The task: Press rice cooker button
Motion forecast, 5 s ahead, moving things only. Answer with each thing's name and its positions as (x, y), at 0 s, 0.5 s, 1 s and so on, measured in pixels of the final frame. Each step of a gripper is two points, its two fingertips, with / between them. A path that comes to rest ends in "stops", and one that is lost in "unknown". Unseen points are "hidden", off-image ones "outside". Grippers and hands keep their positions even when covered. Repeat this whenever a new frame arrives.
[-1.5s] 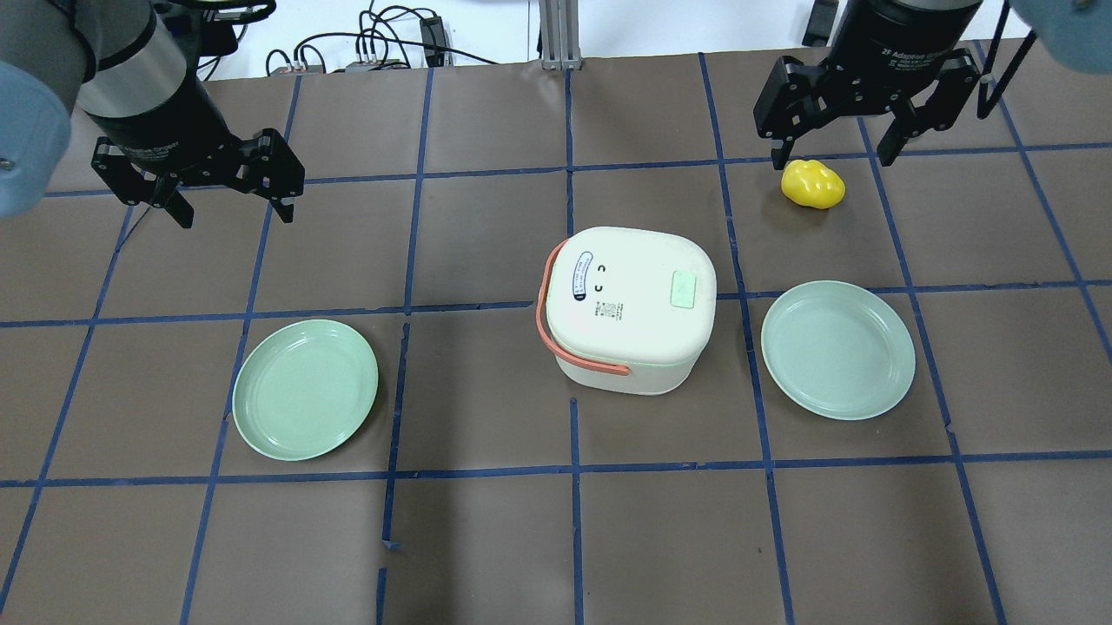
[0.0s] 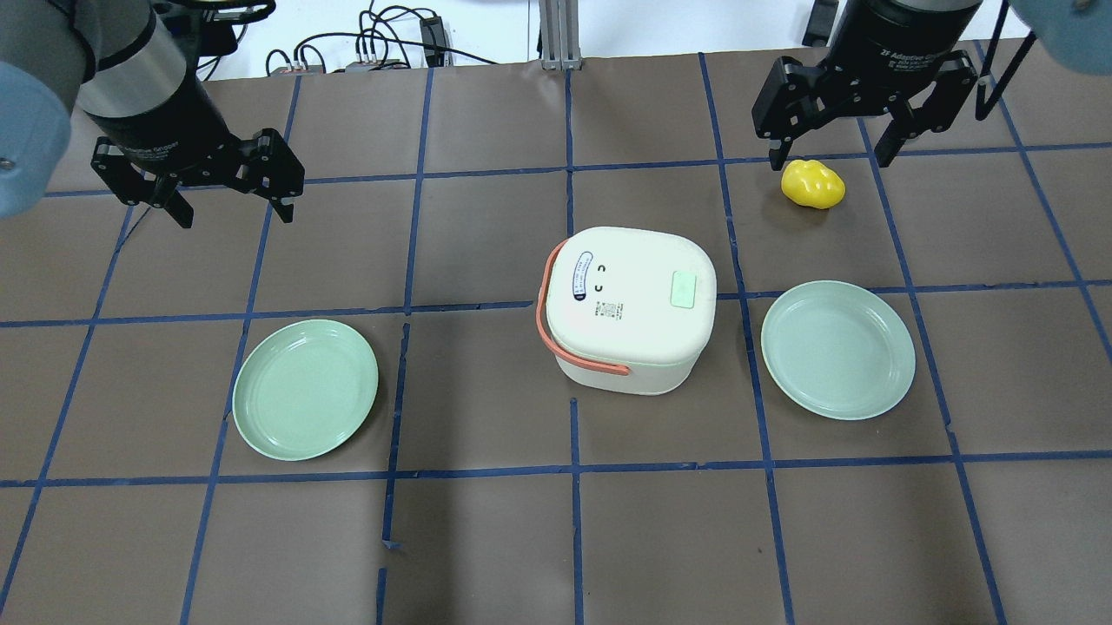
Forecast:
robot's right gripper: (778, 162)/(877, 159) (779, 164)/(877, 162) (775, 168)/(873, 165) (737, 204)/(803, 207) (707, 260)/(708, 260) (694, 268)/(694, 268) (690, 284)/(690, 284) (687, 285)/(687, 285) (685, 291)/(686, 291) stops

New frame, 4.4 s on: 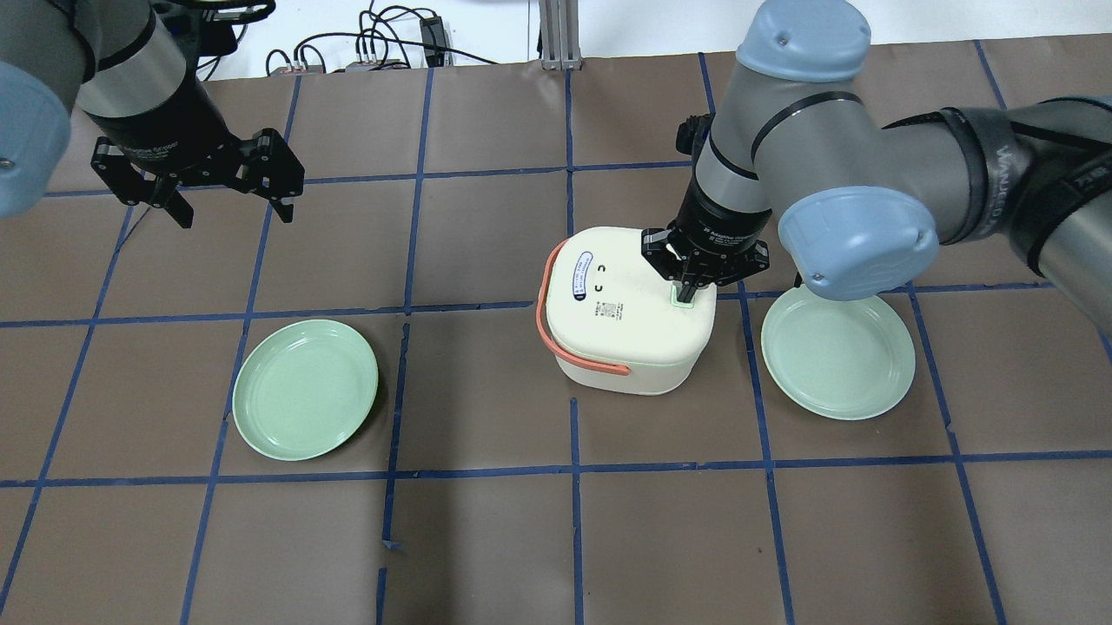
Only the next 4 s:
white rice cooker lid: (631, 295) (631, 290) (631, 285) (597, 260) (561, 241) stops
robot's right gripper: (684, 294)/(685, 295) (684, 296)/(684, 296) (678, 262)/(683, 262) (664, 161)/(727, 169) (747, 130)/(824, 132) (789, 127)/(886, 120) (780, 149)/(878, 144) stops

